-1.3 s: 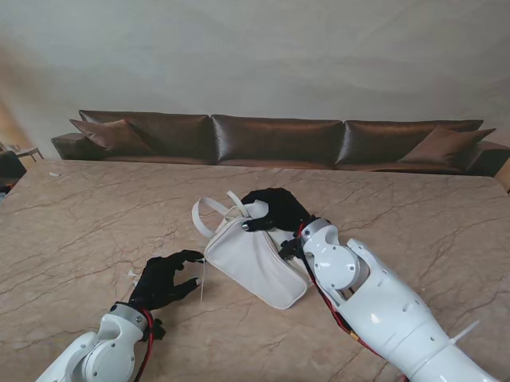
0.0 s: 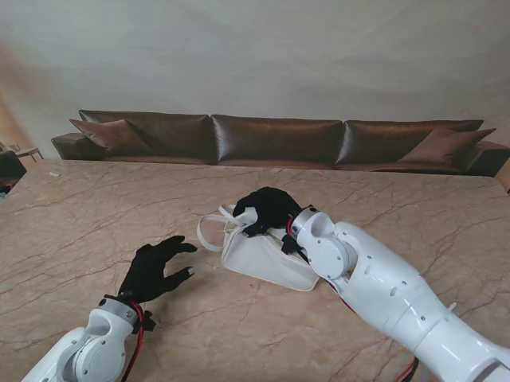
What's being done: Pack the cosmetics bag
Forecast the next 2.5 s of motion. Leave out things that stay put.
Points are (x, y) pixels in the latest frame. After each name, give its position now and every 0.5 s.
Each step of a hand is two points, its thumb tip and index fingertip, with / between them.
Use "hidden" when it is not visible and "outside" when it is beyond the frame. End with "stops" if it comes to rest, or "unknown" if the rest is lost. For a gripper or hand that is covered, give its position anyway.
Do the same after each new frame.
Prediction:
left hand: (192, 271)/(196, 249) (188, 266)/(191, 245) (186, 261)/(187, 240) (188, 257)/(187, 234) (193, 251)/(191, 226) (196, 248)/(193, 225)
right hand: (245, 233)/(233, 214) (237, 241)/(223, 219) (230, 244)/(215, 216) (234, 234)/(223, 196) (282, 243)/(276, 206) (318, 257)/(315, 225)

